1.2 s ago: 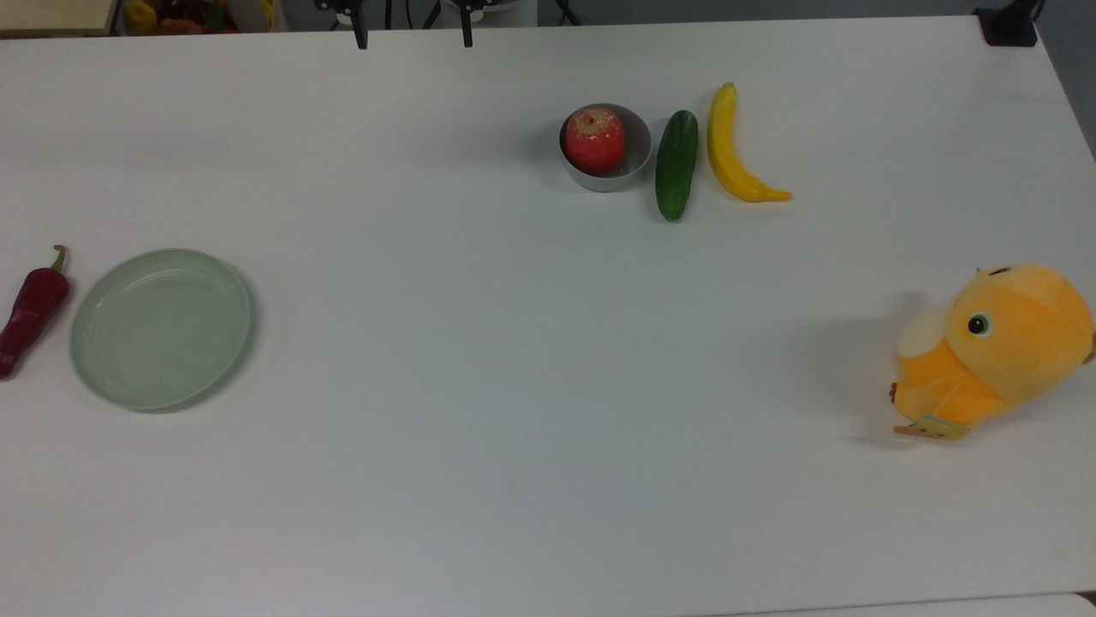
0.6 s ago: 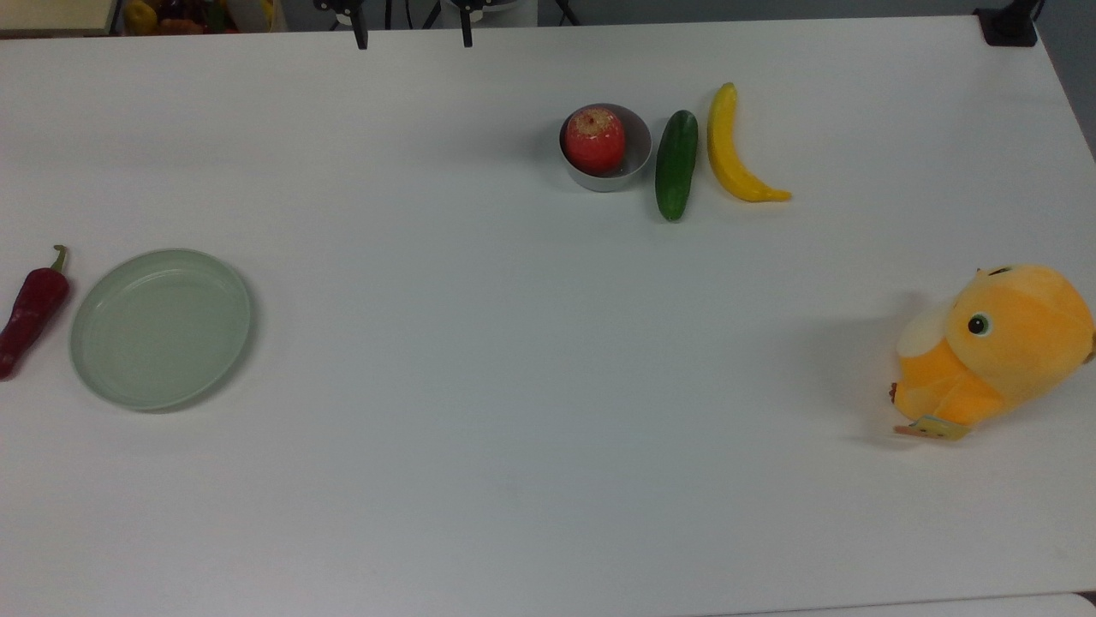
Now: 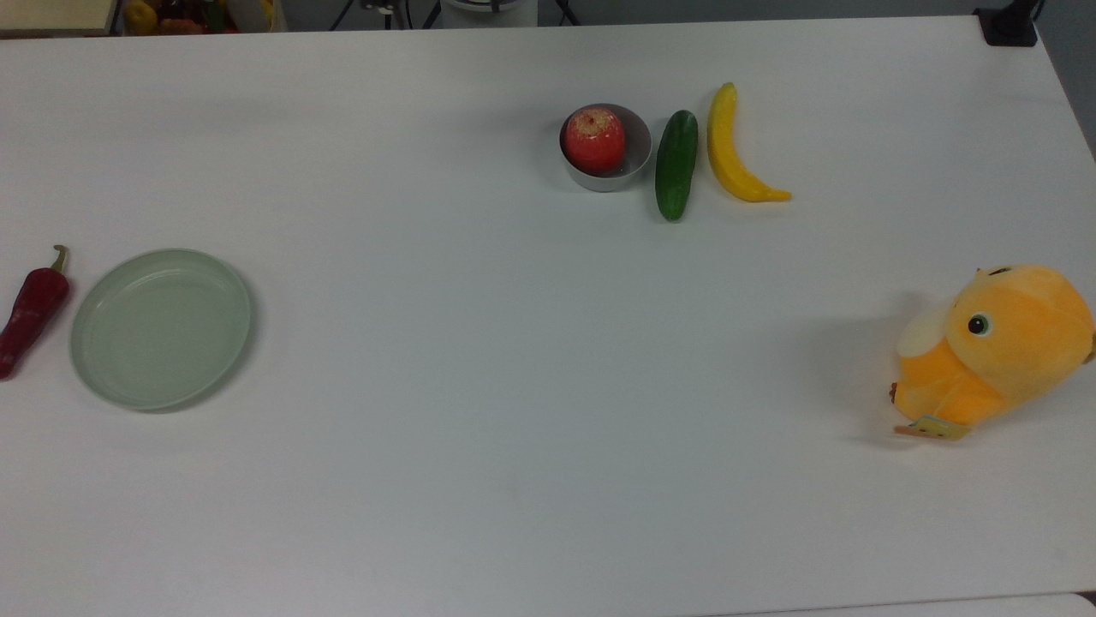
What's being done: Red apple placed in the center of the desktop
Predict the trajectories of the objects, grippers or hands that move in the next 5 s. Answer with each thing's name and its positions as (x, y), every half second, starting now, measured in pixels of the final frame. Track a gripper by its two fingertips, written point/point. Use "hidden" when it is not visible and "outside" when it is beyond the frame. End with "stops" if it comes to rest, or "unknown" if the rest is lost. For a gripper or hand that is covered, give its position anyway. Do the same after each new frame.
red apple: (594, 141) (594, 141) (594, 141) (594, 141) (594, 141) (594, 142) (594, 142) (598, 138) (604, 129) (587, 129) (525, 164)
gripper: (407, 24)/(491, 9) (487, 41)/(559, 17) (525, 90)/(592, 66) (558, 125)/(623, 105) (568, 131)/(615, 117) (571, 131)/(612, 118) (571, 131)/(612, 118) (572, 128)/(614, 115) (581, 112)/(624, 98) (570, 112)/(616, 99) (488, 141)/(537, 130)

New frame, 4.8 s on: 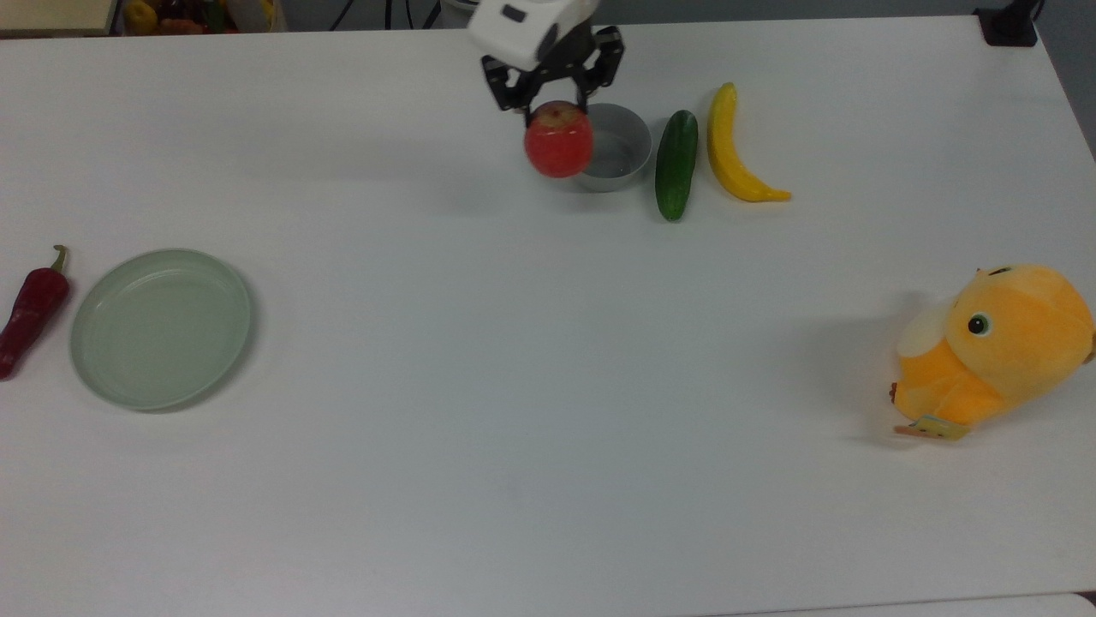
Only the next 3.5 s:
red apple: (558, 139) (470, 206) (445, 270) (441, 281) stops
gripper: (527, 122)/(575, 112) (441, 187)/(490, 178) (419, 252)/(467, 245) (409, 259)/(466, 252) (394, 256)/(470, 246) (367, 144)/(456, 145) outside/(429, 5) (338, 14)/(432, 18)

